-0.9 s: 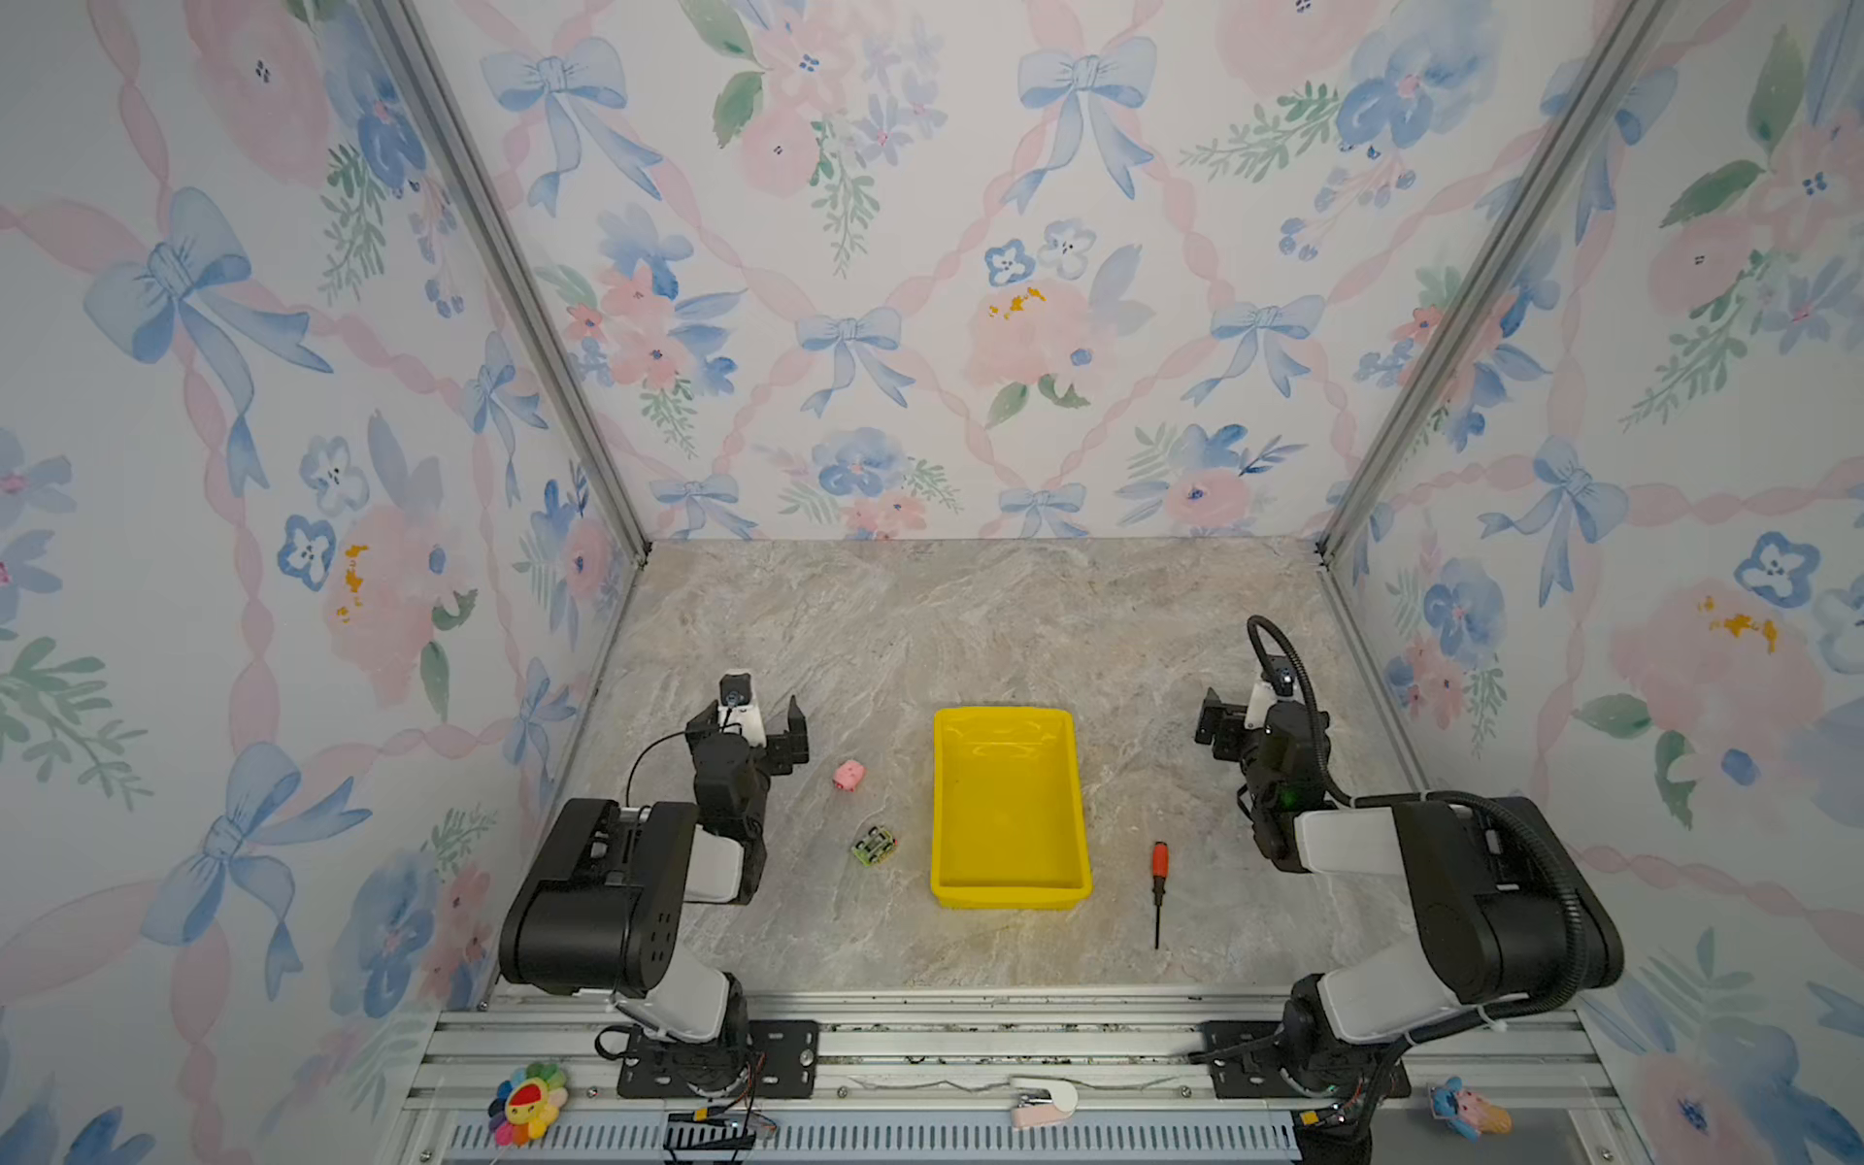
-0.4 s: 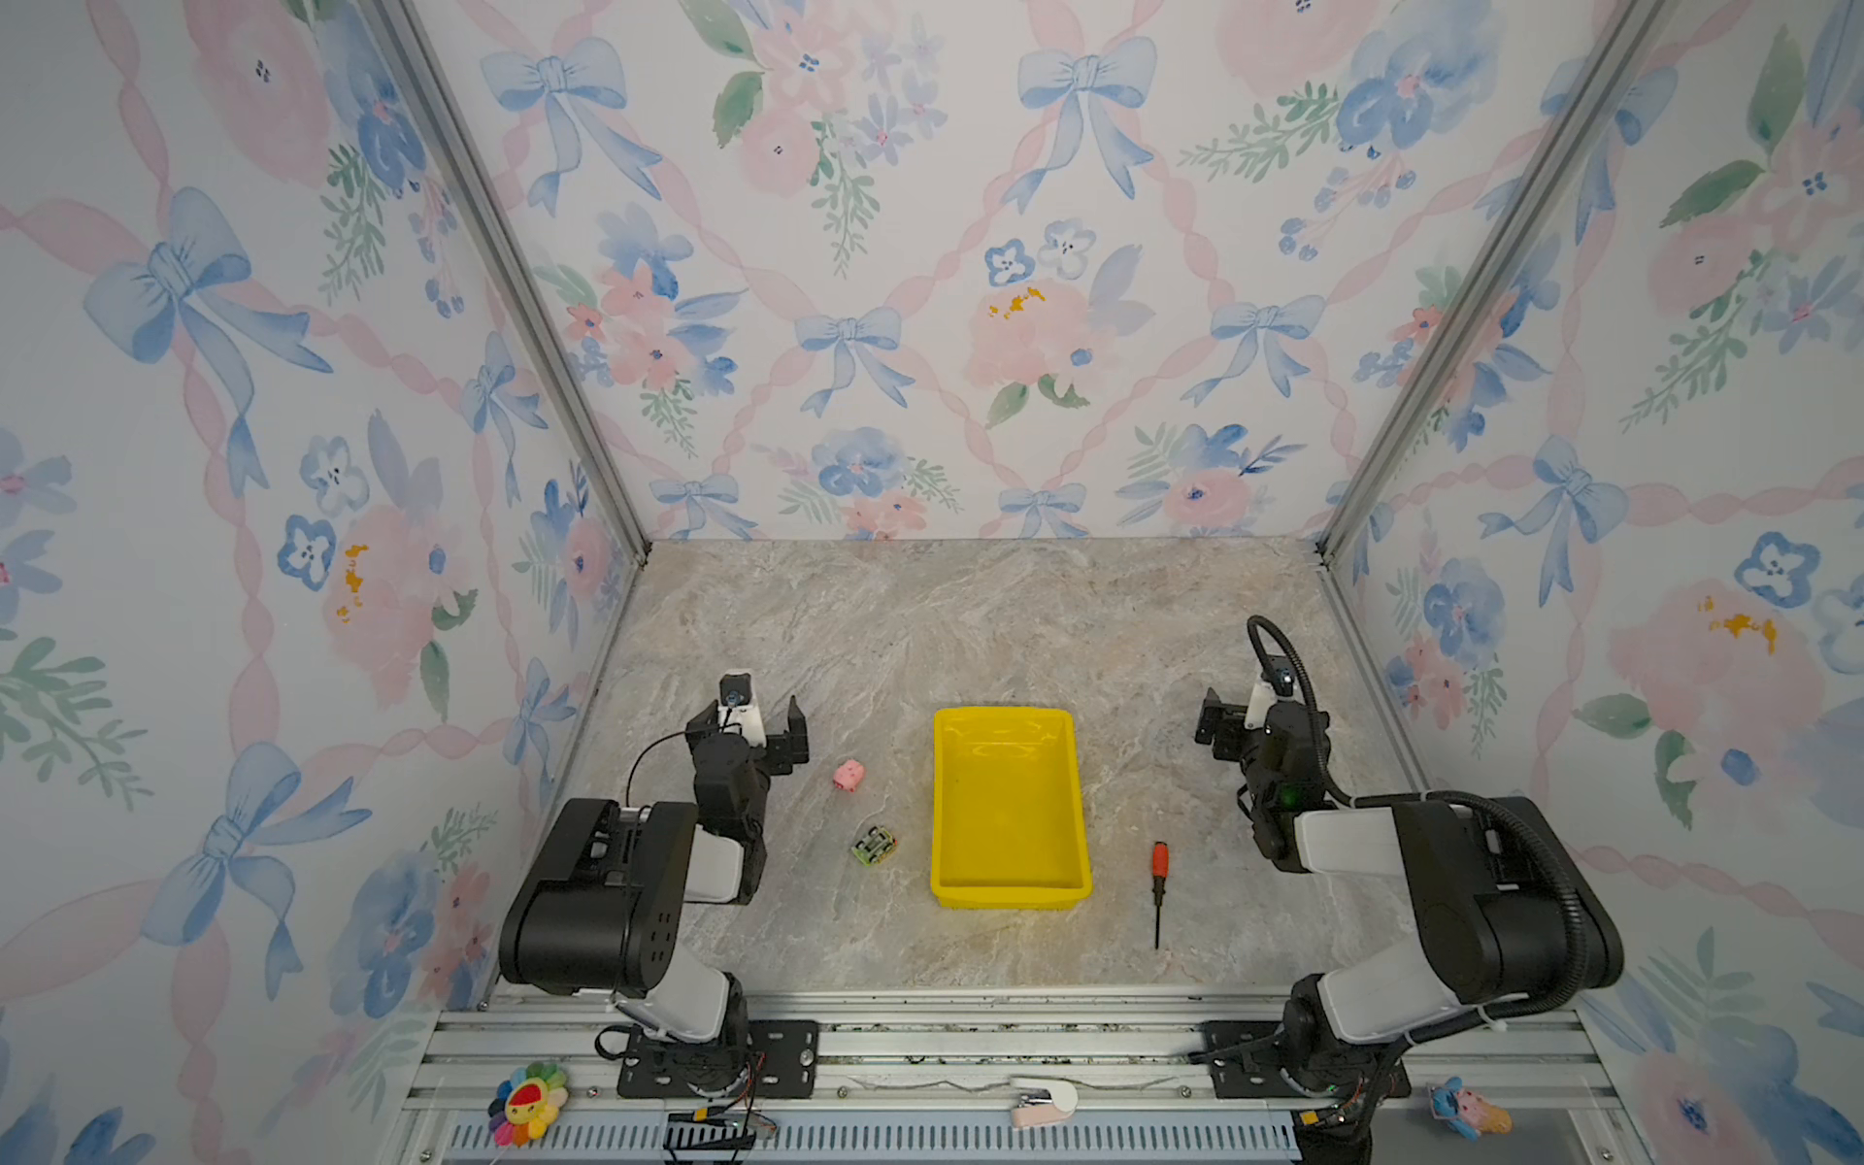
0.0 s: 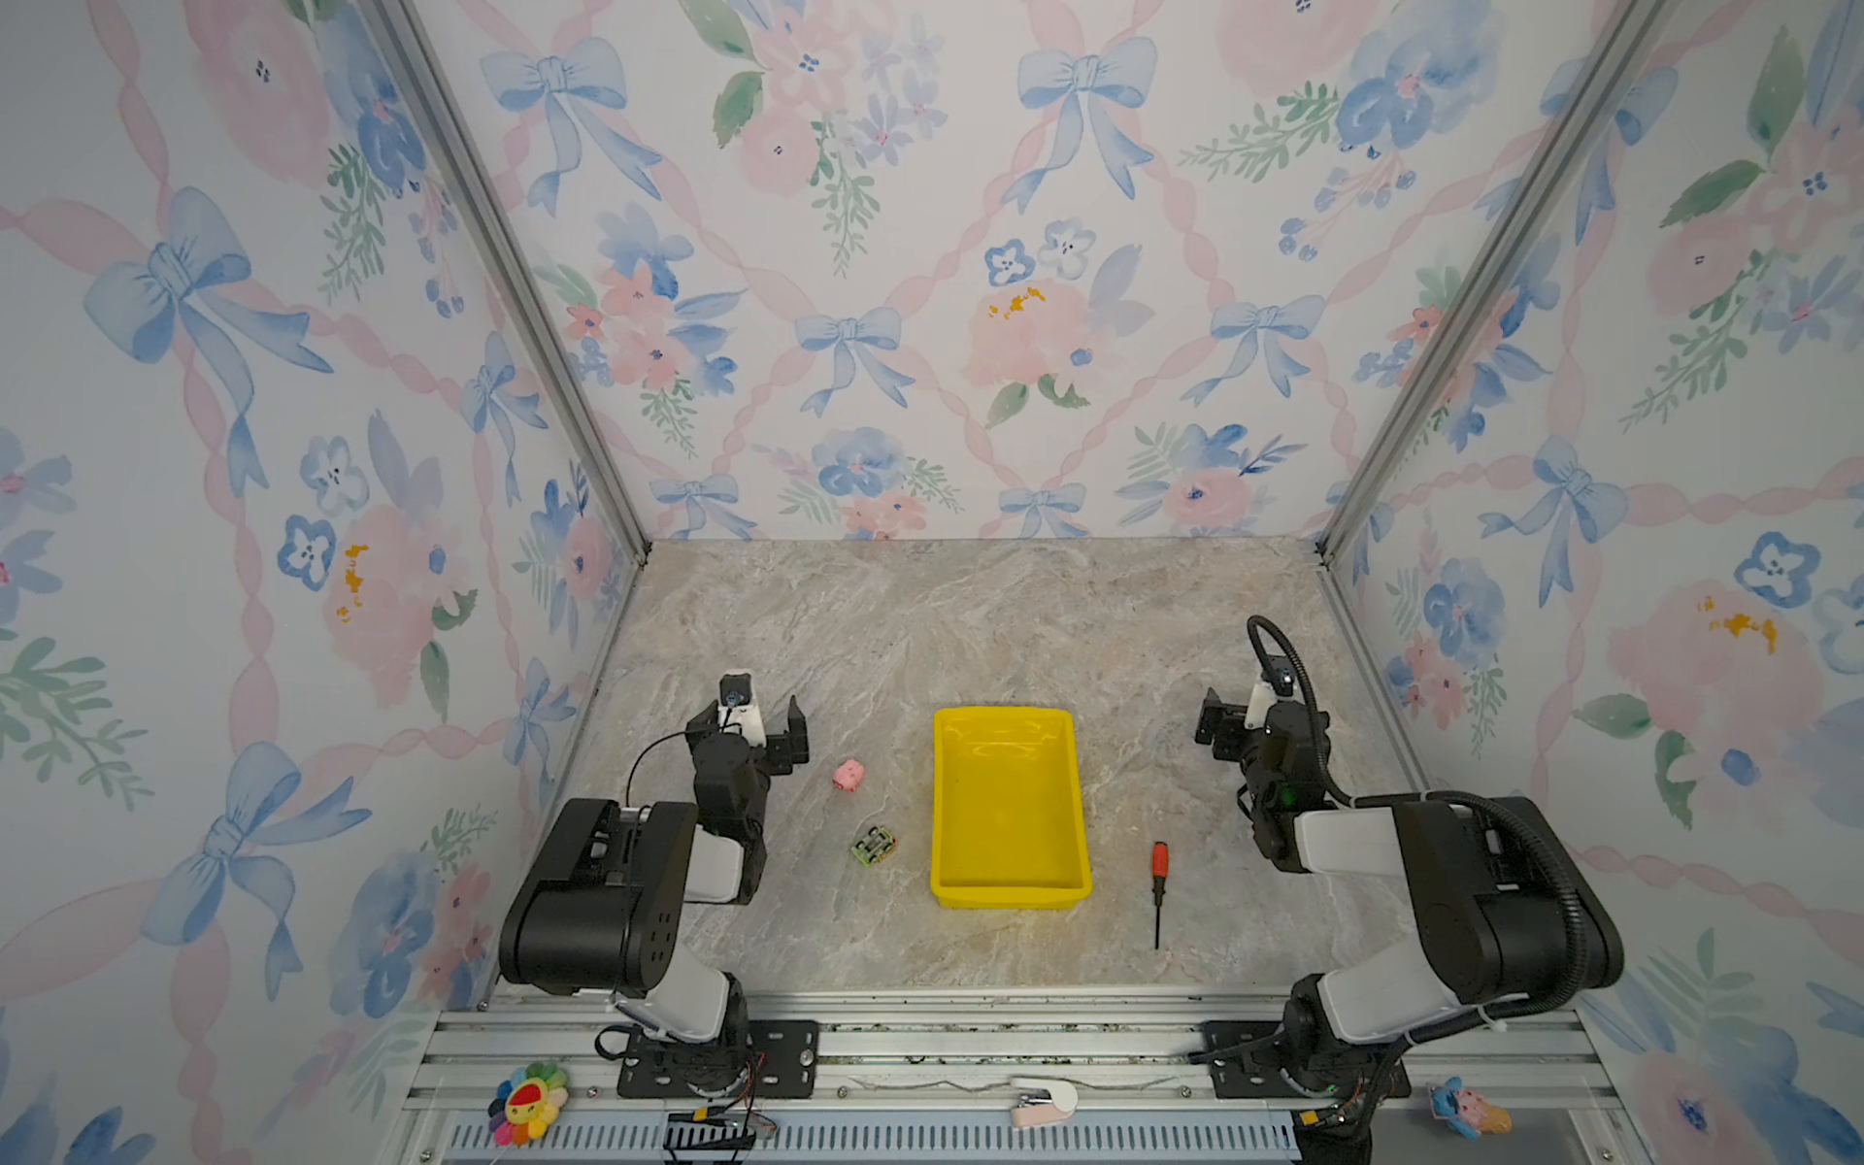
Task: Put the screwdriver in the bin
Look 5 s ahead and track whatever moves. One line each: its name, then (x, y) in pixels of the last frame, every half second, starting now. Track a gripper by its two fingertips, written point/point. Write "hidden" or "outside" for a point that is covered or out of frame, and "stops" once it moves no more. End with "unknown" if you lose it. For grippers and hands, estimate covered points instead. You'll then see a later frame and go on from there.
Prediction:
red-handled screwdriver: (1159, 888) (1159, 888) (1159, 888) (1159, 888) (1159, 888) (1159, 888) (1159, 888) (1159, 888) (1159, 882) (1157, 859) (1140, 817)
left gripper: (717, 699)/(792, 696) (717, 699)/(792, 696) (714, 680)/(787, 677) (732, 681)/(797, 678) (795, 705)/(844, 702) (849, 717)/(887, 714) (878, 729)/(907, 726) (883, 722)/(912, 716) stops
right gripper: (1209, 690)/(1281, 693) (1209, 688)/(1281, 690) (1214, 649)/(1284, 652) (1187, 695)/(1244, 696) (1145, 740)/(1203, 740) (1124, 780)/(1185, 780) (1127, 831)/(1185, 832) (1138, 851)/(1180, 853) (1147, 856)/(1170, 856) (1146, 833)/(1169, 833) (1130, 791)/(1153, 791)

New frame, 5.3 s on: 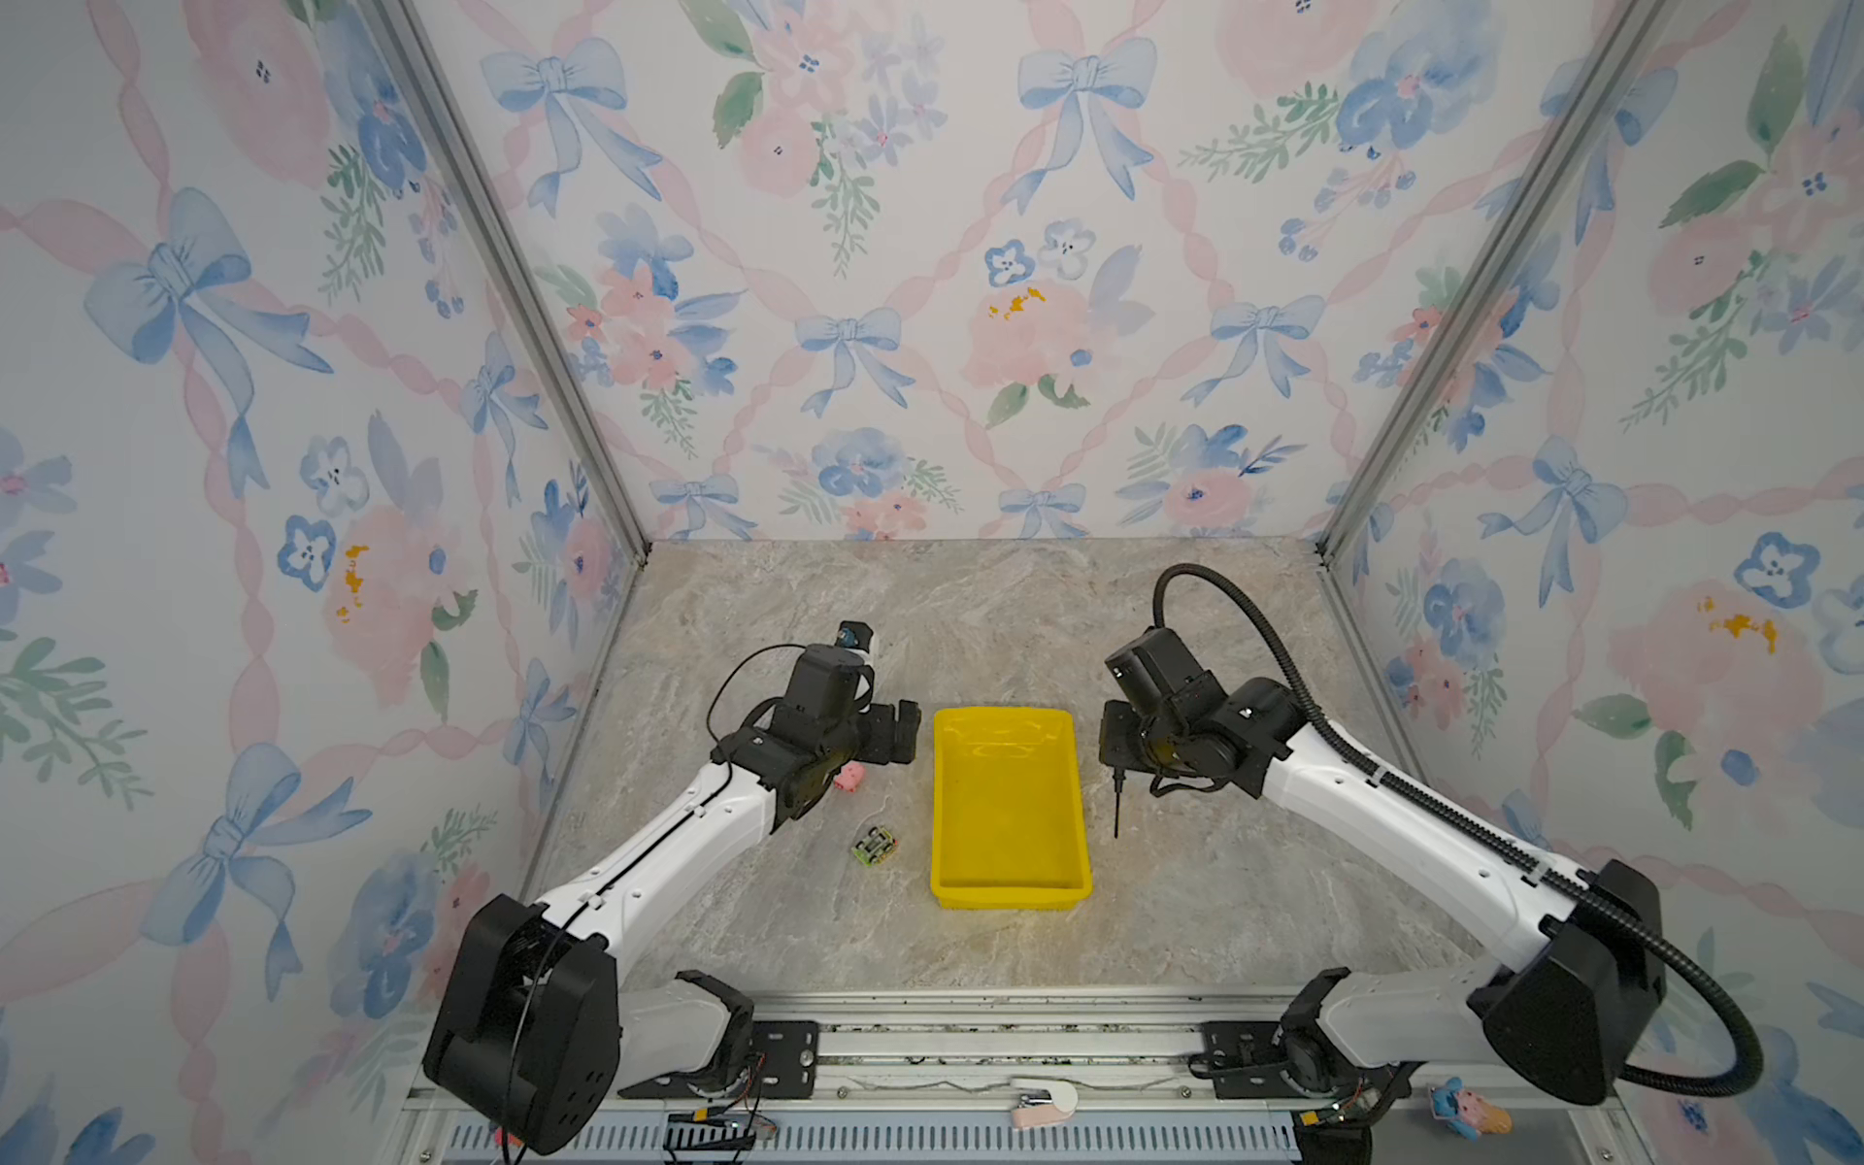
red-handled screwdriver: (1118, 781) (1048, 787) (1020, 795) (1014, 798) stops
left gripper: (885, 711)/(914, 705) (849, 702)/(887, 698) (823, 701)/(868, 698) (821, 712)/(865, 709) (823, 715)/(865, 713) (824, 716)/(865, 714) (808, 711)/(855, 708) (773, 701)/(832, 698) (724, 705)/(796, 702) (693, 750)/(782, 738) (705, 732)/(787, 725)
right gripper: (1110, 754)/(1133, 754) (1037, 761)/(1060, 761) (1007, 768)/(1030, 768) (999, 772)/(1023, 772) (997, 776)/(1020, 776) (988, 779)/(1019, 778) (991, 753)/(1037, 750) (1051, 710)/(1108, 708) (1183, 687)/(1246, 690) (1218, 714)/(1290, 718) (1207, 706)/(1283, 709)

